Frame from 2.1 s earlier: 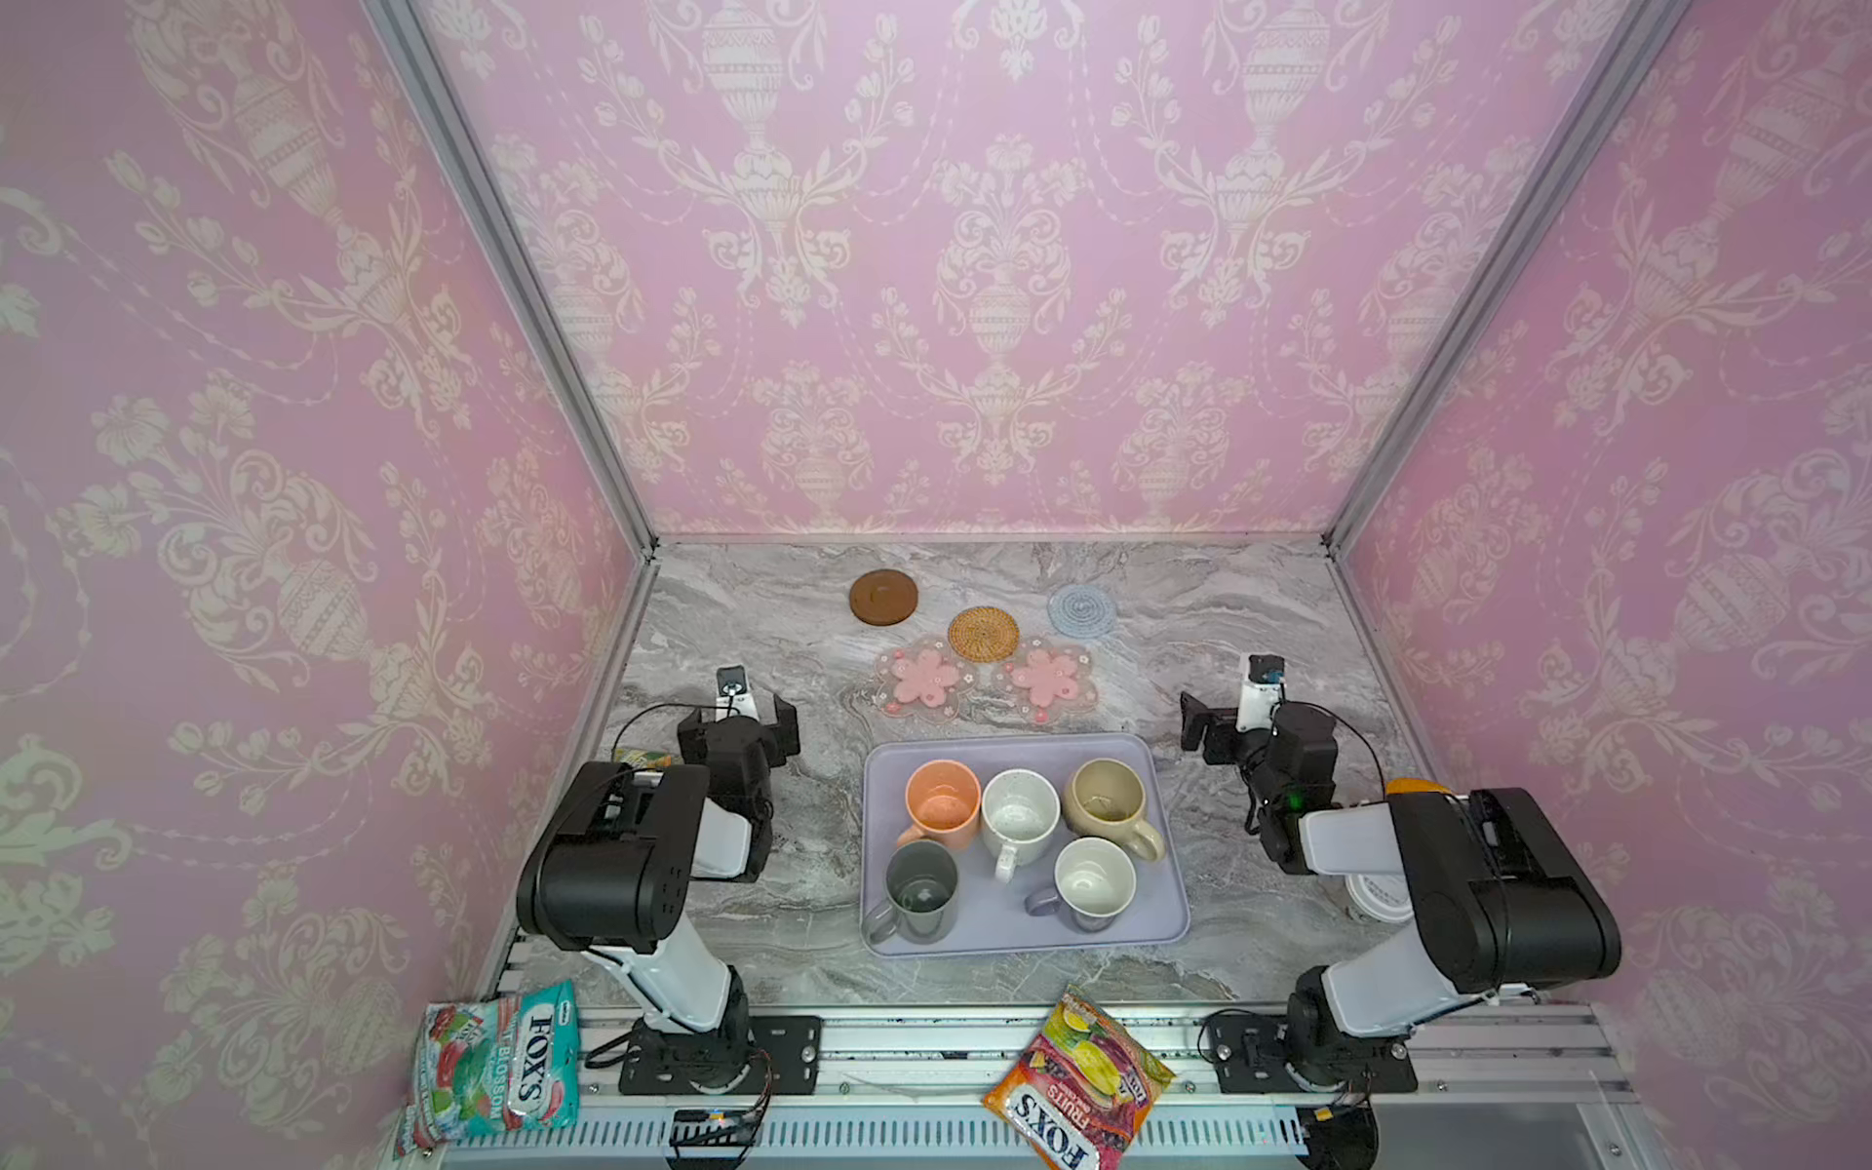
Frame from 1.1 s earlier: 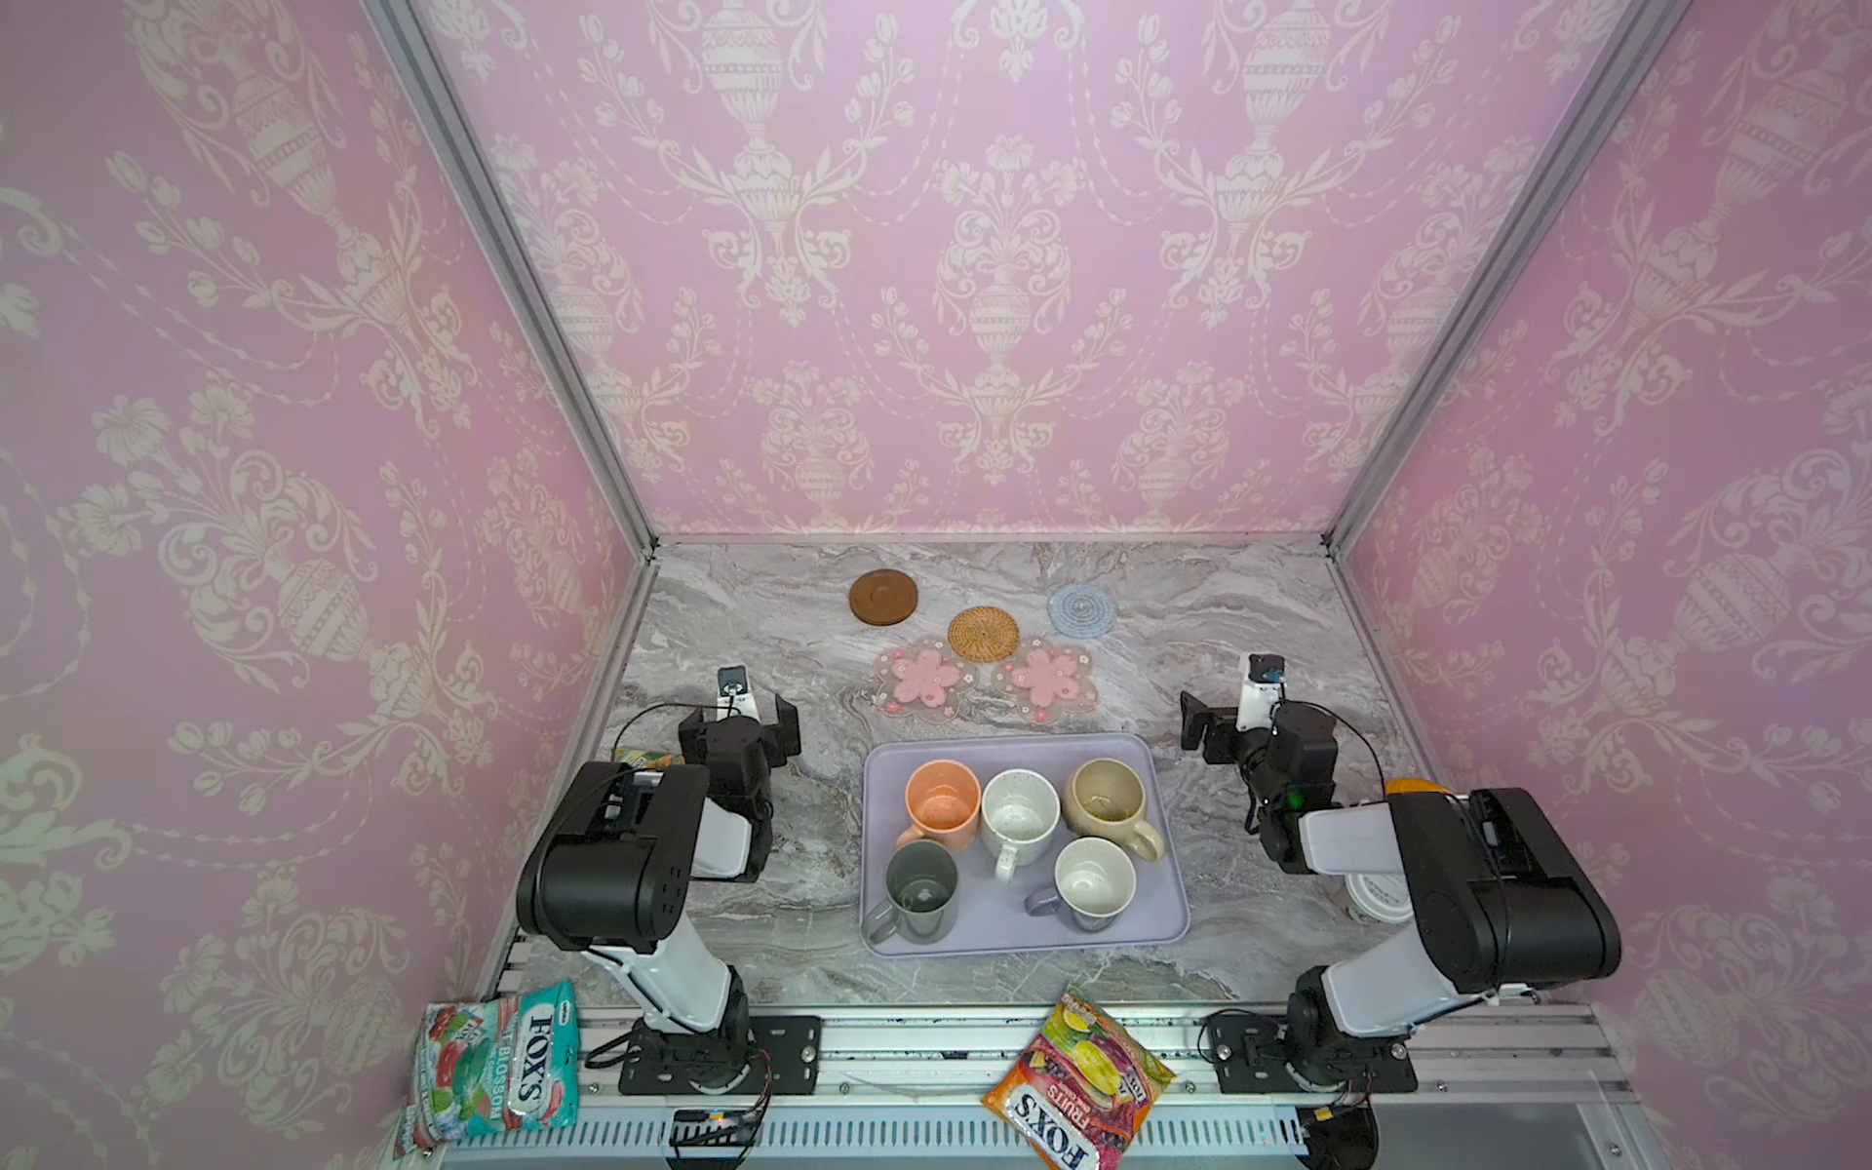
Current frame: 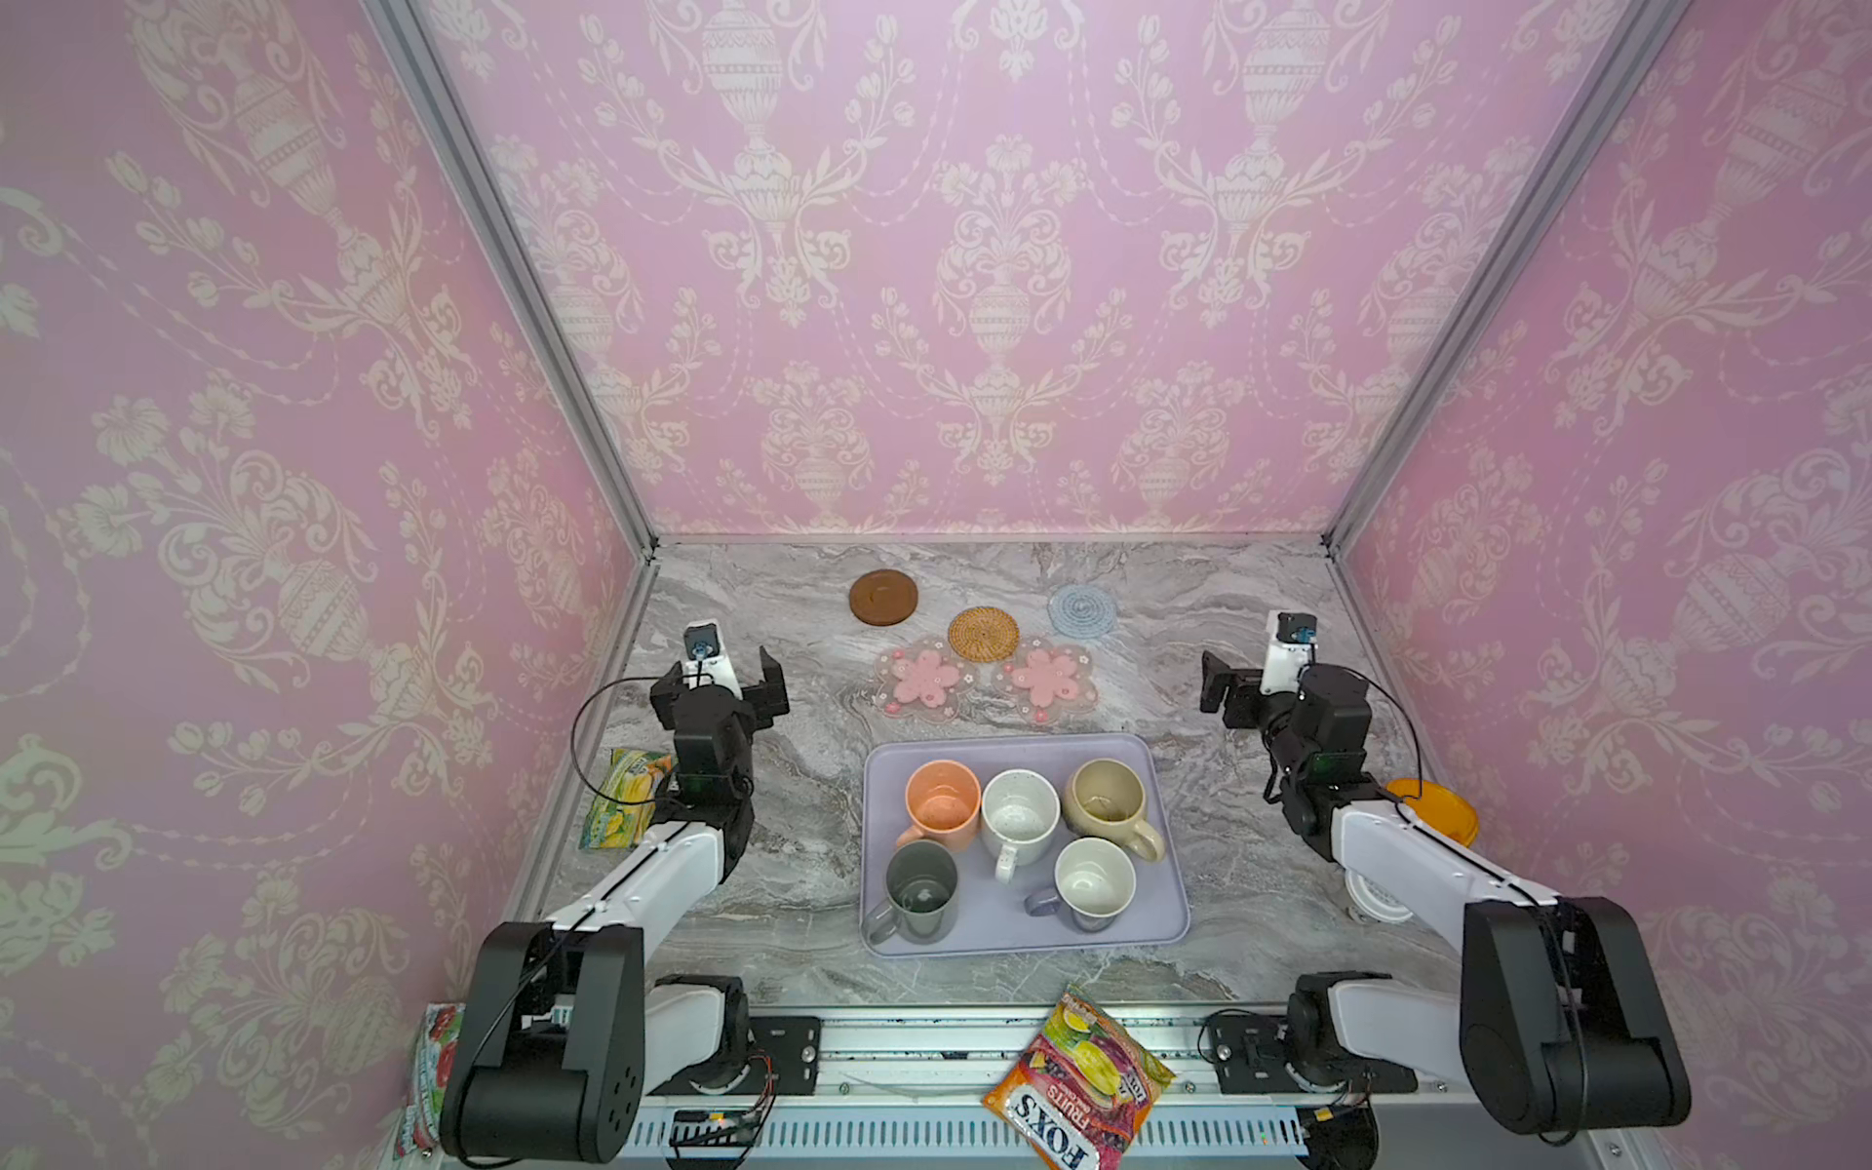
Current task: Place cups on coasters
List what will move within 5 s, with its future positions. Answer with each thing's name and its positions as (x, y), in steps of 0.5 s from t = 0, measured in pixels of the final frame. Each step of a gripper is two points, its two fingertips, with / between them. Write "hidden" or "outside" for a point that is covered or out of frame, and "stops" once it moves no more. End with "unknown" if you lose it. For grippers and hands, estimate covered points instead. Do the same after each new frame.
robot's left gripper: (681, 665)/(760, 651) (692, 646)/(766, 626) (741, 647)/(800, 629) (803, 637)/(860, 629) (830, 636)/(901, 633) (861, 634)/(917, 631) (943, 659)/(969, 659) (969, 694)/(982, 695) (964, 706)/(974, 706) (948, 694)/(956, 694) (928, 662)/(941, 660)
robot's right gripper: (1206, 654)/(1279, 655) (1195, 642)/(1270, 643) (1138, 629)/(1208, 623) (1093, 655)/(1157, 643) (1093, 661)/(1157, 652) (1050, 670)/(1100, 663) (1024, 680)/(1071, 671) (1034, 689)/(1083, 679) (1037, 684)/(1087, 673) (1038, 689)/(1088, 678) (974, 695)/(1017, 689)

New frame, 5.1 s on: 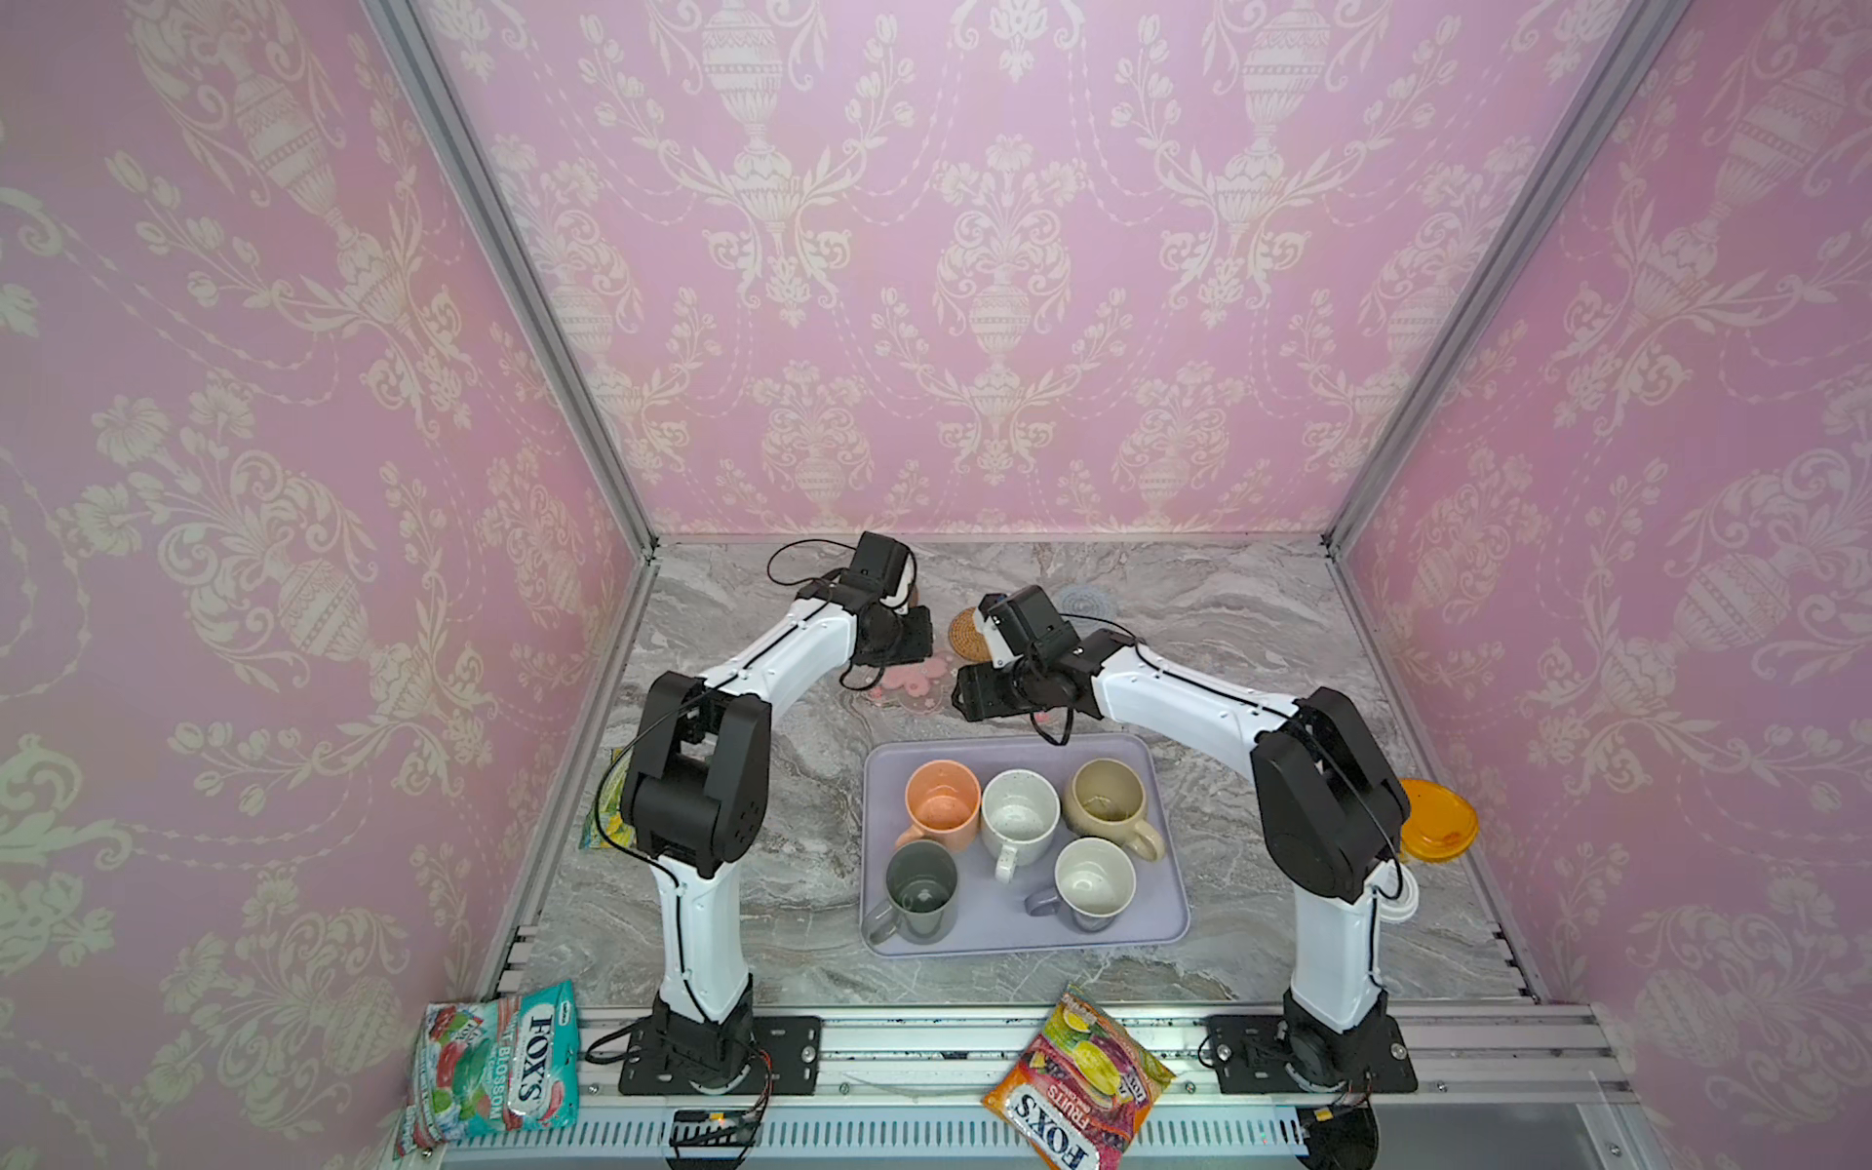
pink flower-shaped coaster: (913, 676) (908, 670) (907, 670) (907, 670) (902, 672) (889, 675) (877, 677) stops
robot's left gripper: (910, 649)/(924, 647) (856, 653)/(875, 649) (843, 675)/(864, 669) (862, 670)/(881, 663) (867, 675)/(886, 667) (856, 687)/(875, 679) (836, 690)/(857, 682) (830, 693)/(851, 684) (825, 696)/(856, 683) (820, 692)/(855, 678) (827, 682)/(861, 669)
robot's right gripper: (954, 698)/(997, 691) (925, 702)/(965, 700) (913, 700)/(954, 698) (909, 693)/(951, 692) (902, 687)/(944, 687) (891, 691)/(933, 690) (871, 688)/(913, 686) (865, 689)/(907, 687) (864, 689)/(908, 687) (909, 690)/(953, 689) (946, 674)/(990, 677)

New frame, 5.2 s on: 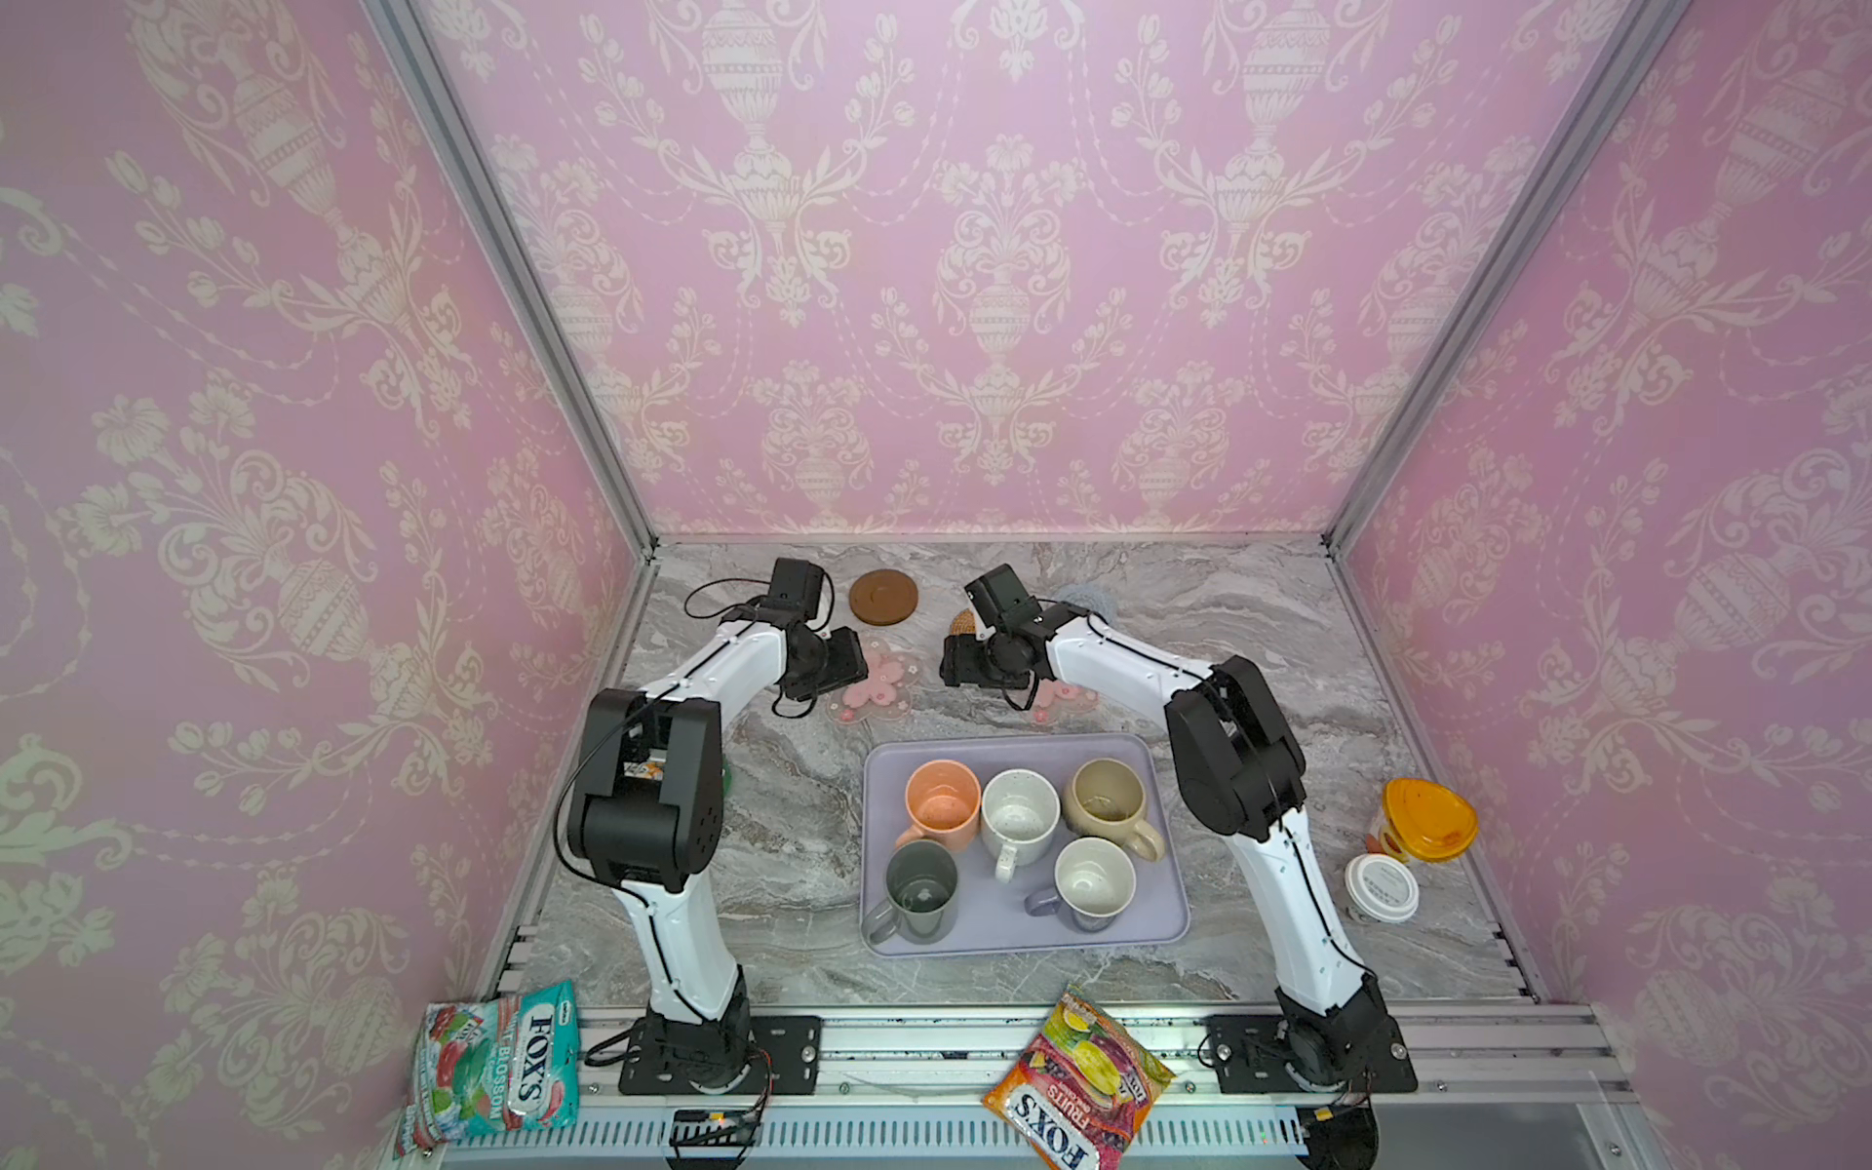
pink flower-shaped coaster: (1053, 682) (1053, 682) (1060, 682) (1085, 682) (1114, 682) stops
robot's left gripper: (831, 682)/(866, 669) (836, 679)/(870, 667) (838, 680)/(872, 668) (844, 680)/(878, 668) (860, 674)/(895, 664) (901, 669)/(934, 662) (947, 646)/(971, 639) (989, 630)/(1009, 625) (993, 635)/(1011, 630) (996, 645)/(1012, 641) (990, 657)/(1005, 654)
robot's right gripper: (942, 669)/(986, 671) (945, 674)/(988, 676) (950, 673)/(993, 676) (979, 664)/(1021, 671) (1012, 669)/(1055, 678) (1020, 667)/(1062, 676) (1037, 657)/(1080, 662) (1115, 683)/(1154, 692) (1122, 718)/(1157, 725) (1106, 707)/(1138, 717) (1083, 708)/(1115, 716)

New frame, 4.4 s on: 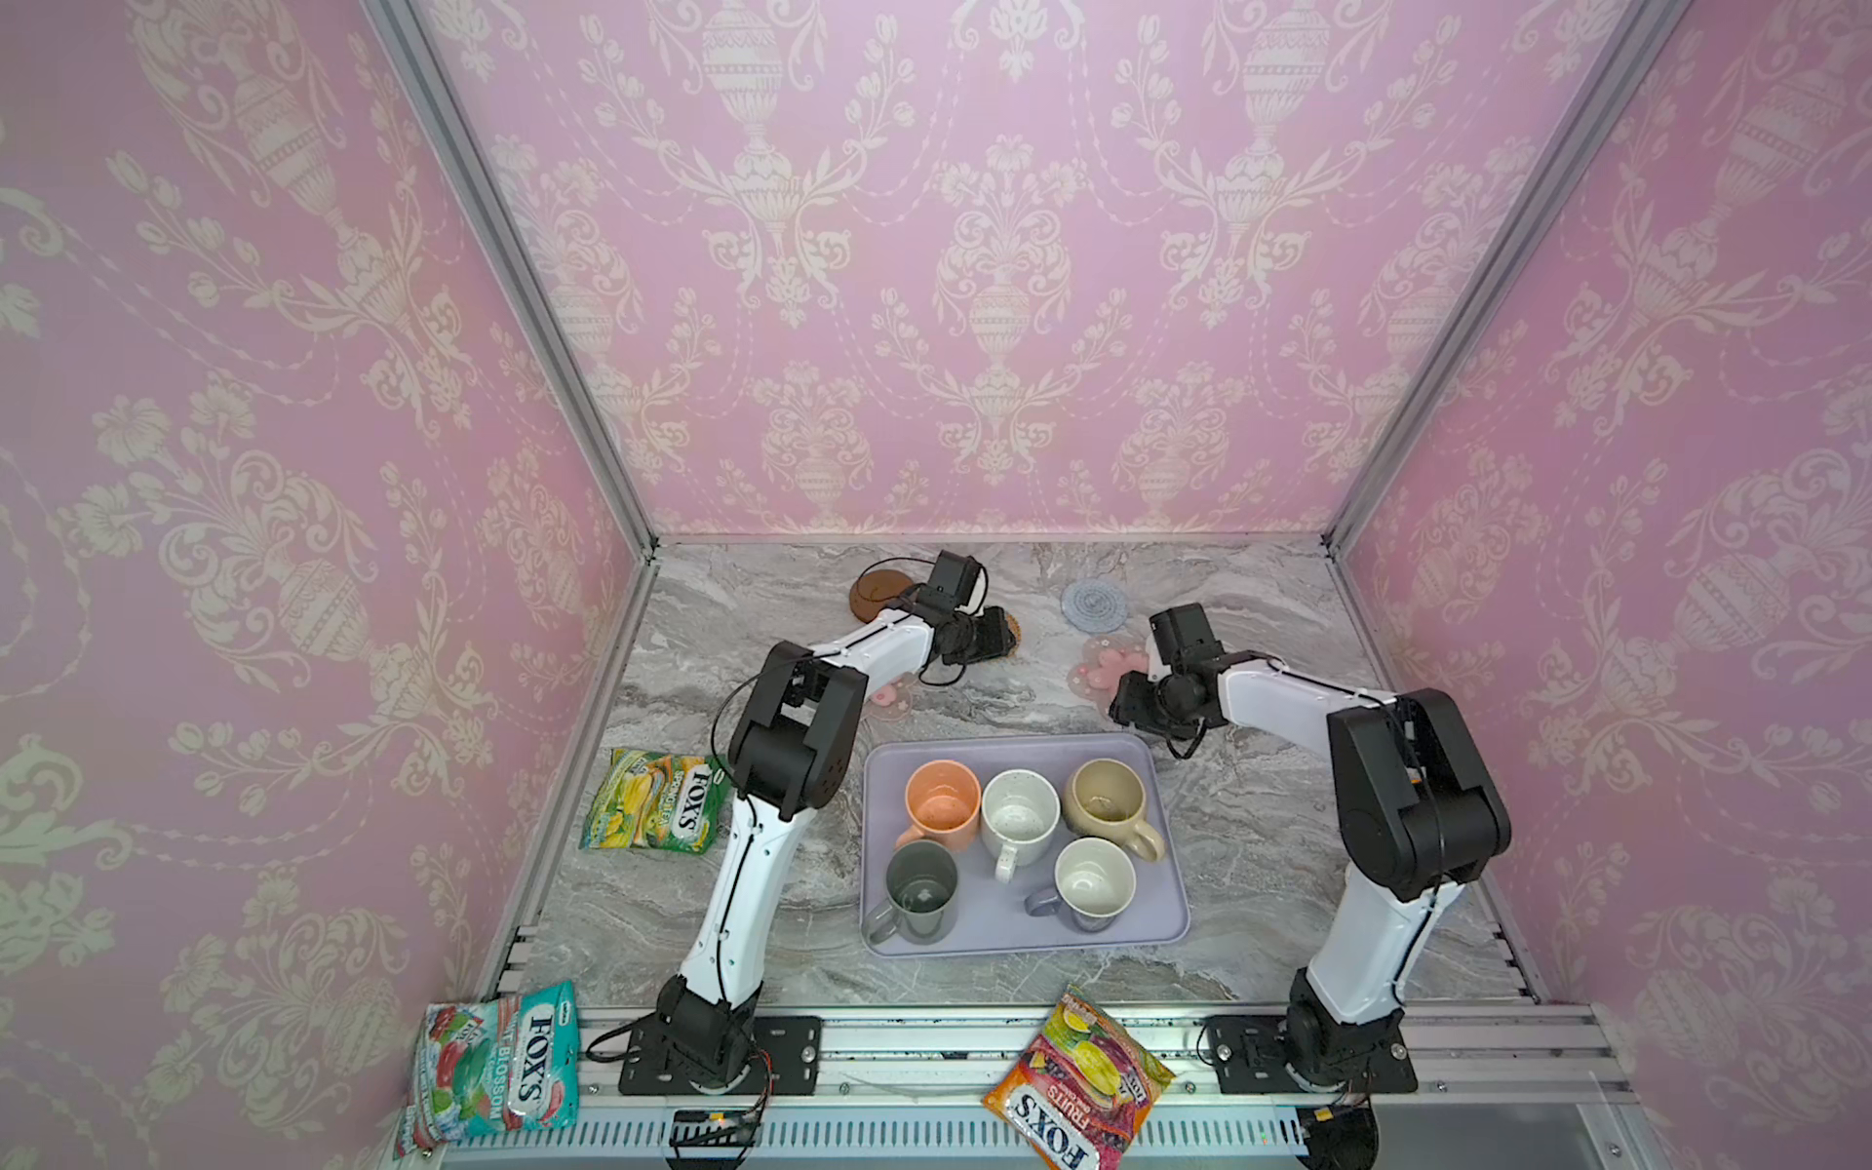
tan woven round coaster: (983, 632) (980, 638) (991, 654) (997, 666) stops
robot's left gripper: (996, 644)/(1012, 640) (991, 654)/(1006, 650) (1001, 672)/(1016, 668) (1012, 678)/(1028, 675) (1007, 677)/(1026, 673) (981, 645)/(1013, 643) (903, 606)/(943, 607) (887, 582)/(910, 582) (879, 577)/(894, 576) (879, 583)/(889, 583) (876, 593)/(882, 593)
robot's right gripper: (1111, 711)/(1144, 720) (1084, 708)/(1116, 716) (1082, 708)/(1115, 716) (1079, 706)/(1113, 715) (1075, 695)/(1110, 704) (1082, 675)/(1120, 683) (1111, 662)/(1157, 665) (1122, 662)/(1170, 662) stops

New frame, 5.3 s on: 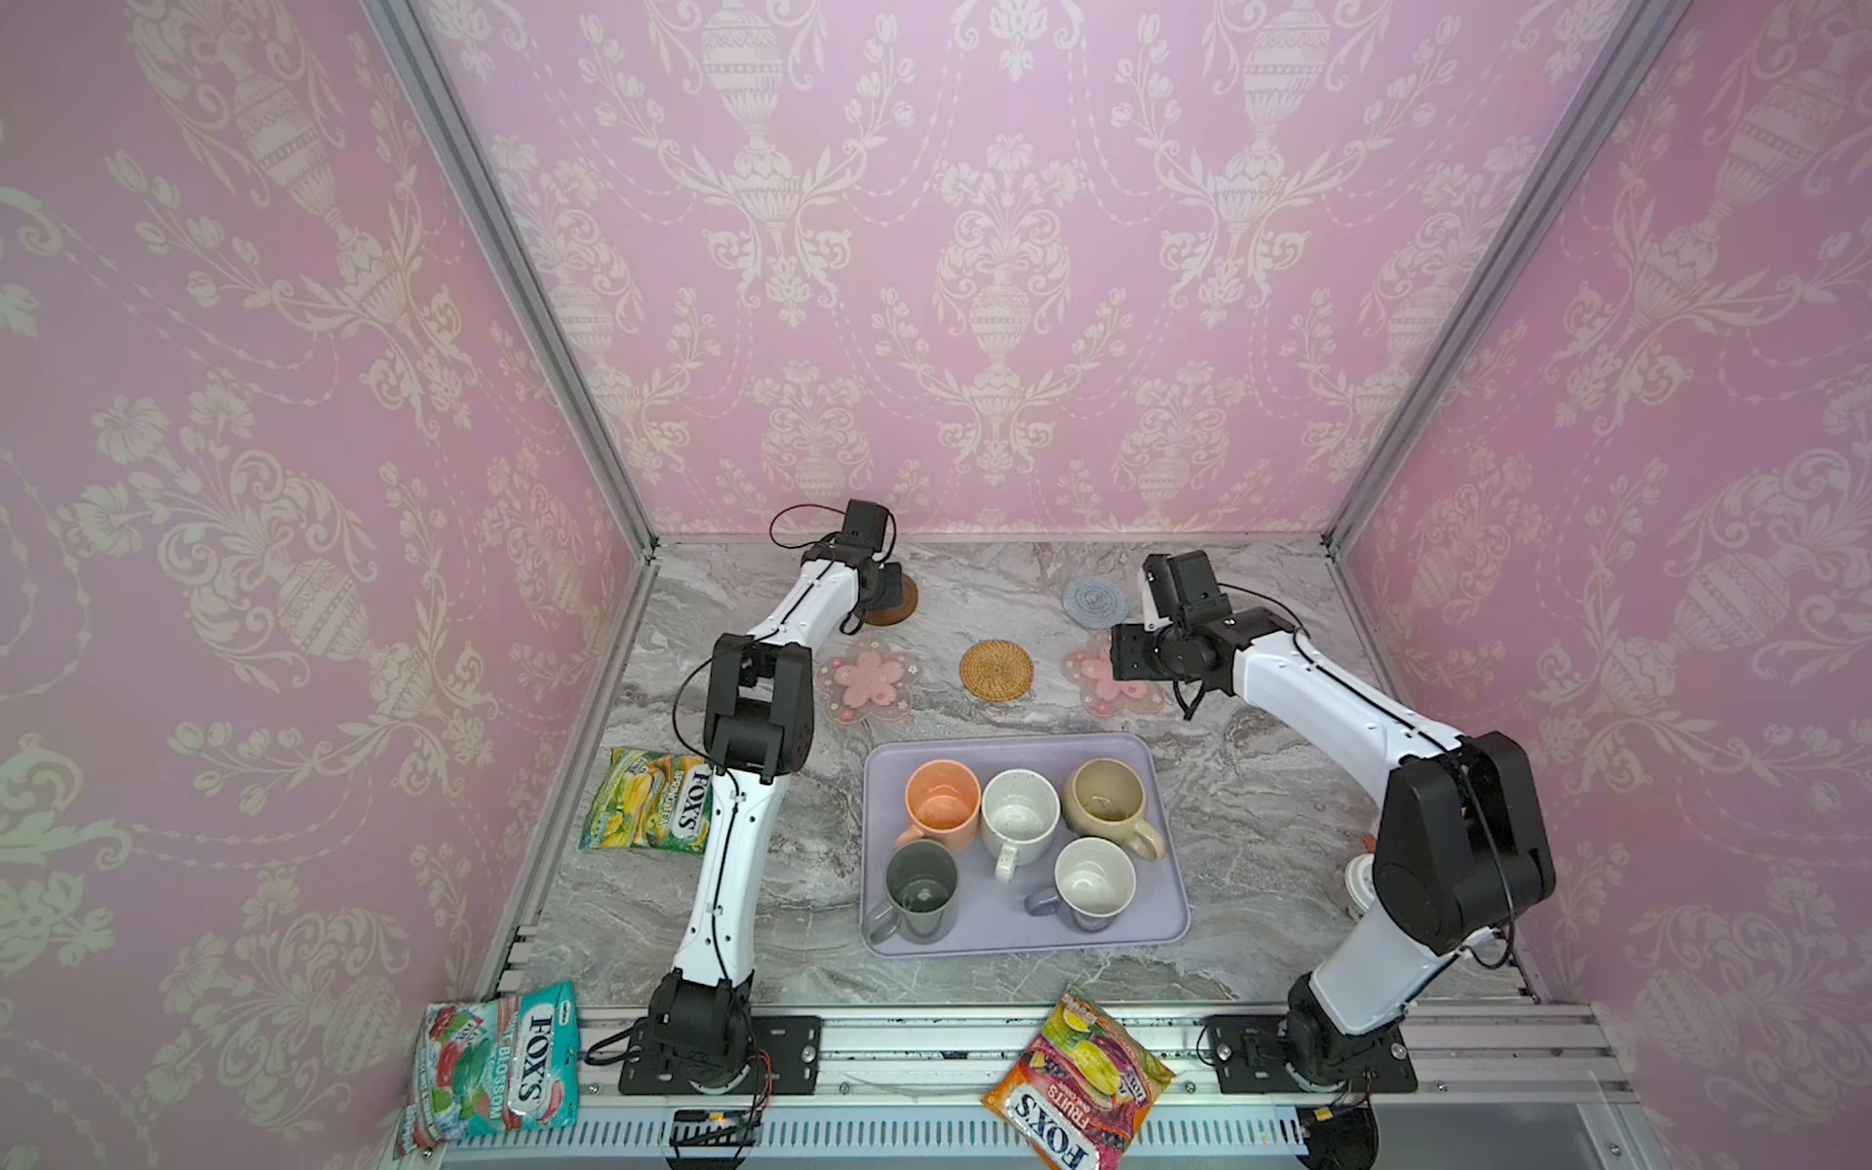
dark brown round coaster: (883, 597) (857, 597) (806, 622) (776, 660) (768, 684) stops
robot's left gripper: (875, 594)/(876, 594) (843, 594)/(844, 594) (793, 625)/(794, 625) (768, 665)/(770, 664) (762, 687)/(765, 685) (757, 692)/(768, 686) (745, 650)/(762, 639) stops
robot's right gripper: (1113, 653)/(1160, 652) (1110, 649)/(1157, 649) (1108, 647)/(1154, 648) (1113, 654)/(1159, 656) (1119, 659)/(1167, 661) (1121, 655)/(1169, 657) (1106, 643)/(1151, 644) (1091, 612)/(1122, 613) (1088, 589)/(1105, 591) stops

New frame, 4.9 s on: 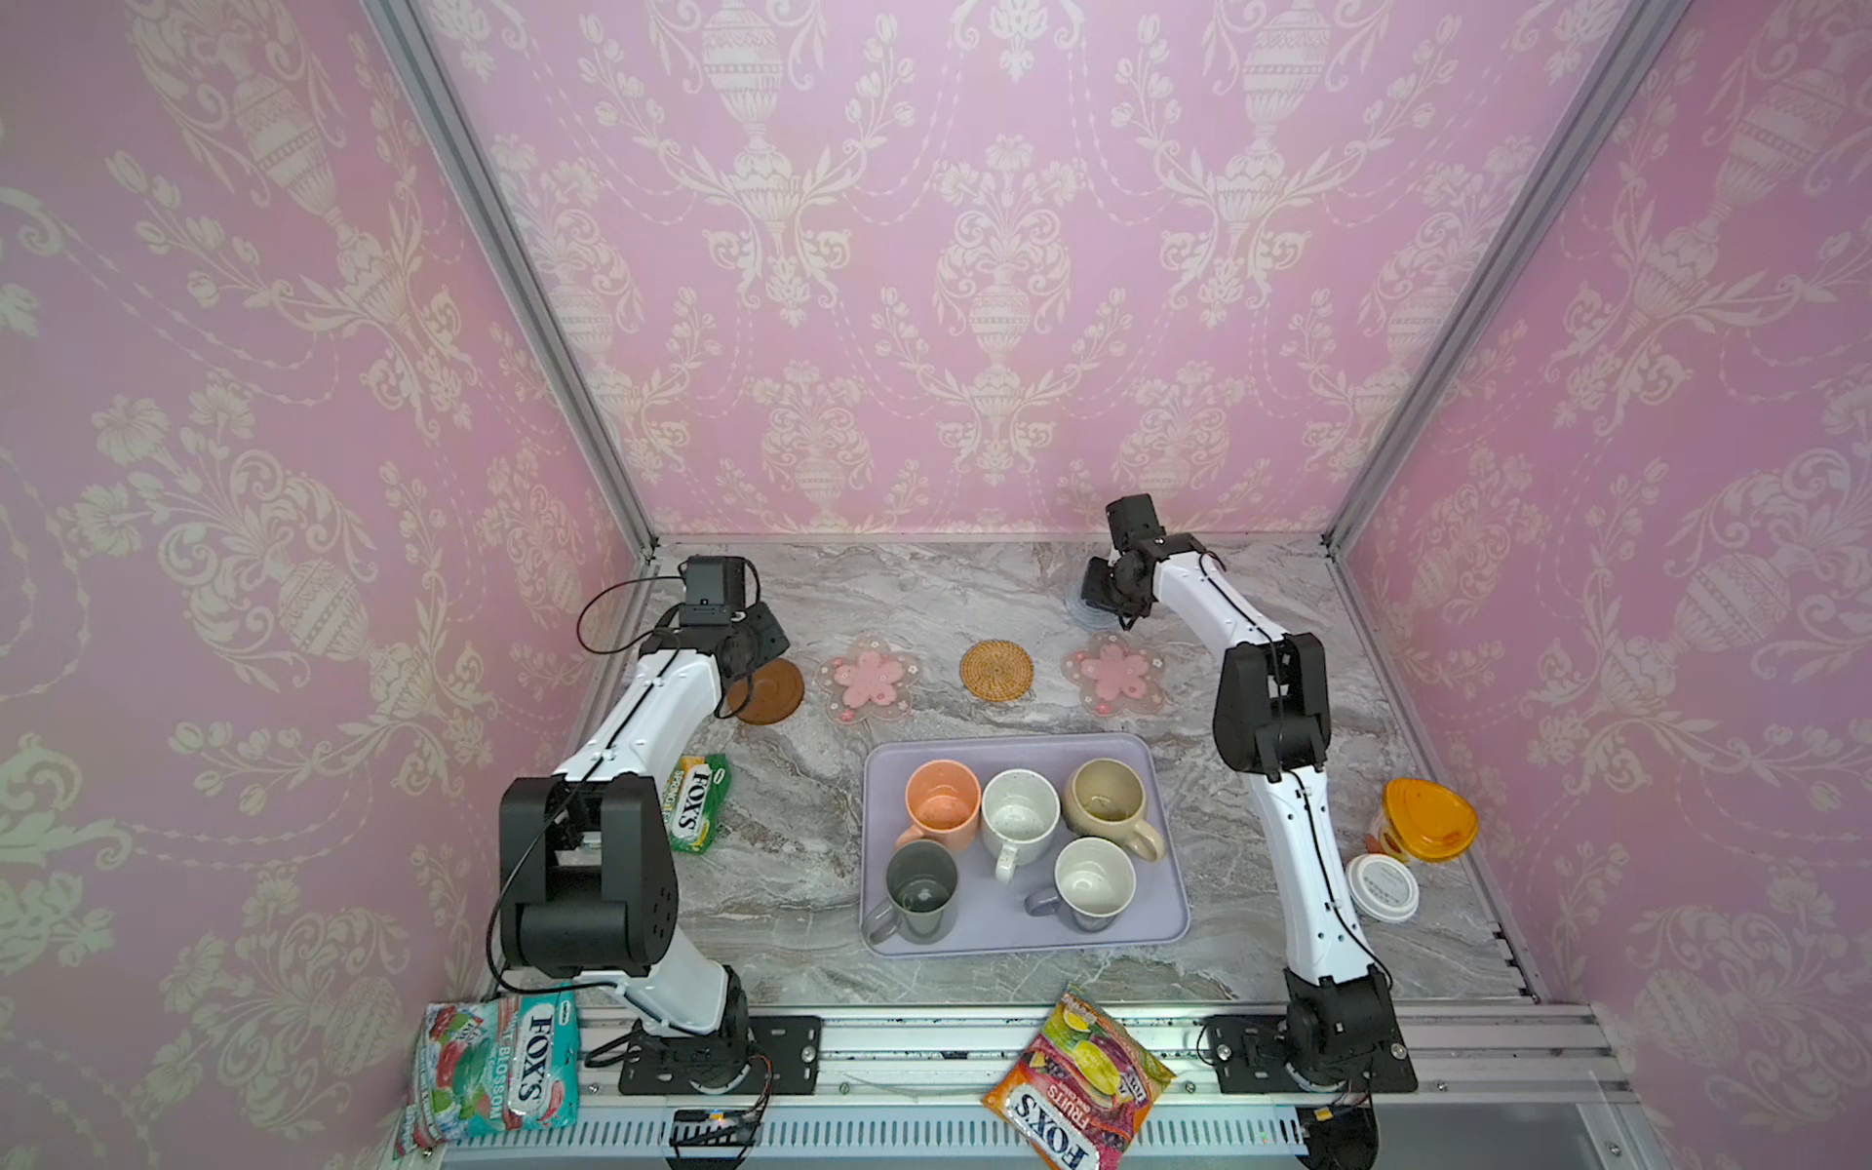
light blue round coaster: (1103, 603) (1142, 599) (1177, 600) (1195, 616) (1215, 634) (1234, 656) (1237, 670) stops
robot's left gripper: (745, 647)/(768, 633) (746, 651)/(769, 635) (748, 655)/(770, 640) (740, 653)/(764, 636) (715, 654)/(746, 635) (713, 662)/(747, 642) (712, 673)/(746, 653) (721, 677)/(755, 657) (724, 681)/(758, 661) stops
robot's right gripper: (1093, 595)/(1108, 600) (1126, 590)/(1141, 597) (1170, 599)/(1184, 607) (1185, 613)/(1200, 621) (1208, 631)/(1224, 640) (1220, 651)/(1236, 660) (1223, 670)/(1240, 679) (1223, 679)/(1240, 689) (1221, 671)/(1240, 682) (1217, 666)/(1240, 679) (1210, 652)/(1242, 671)

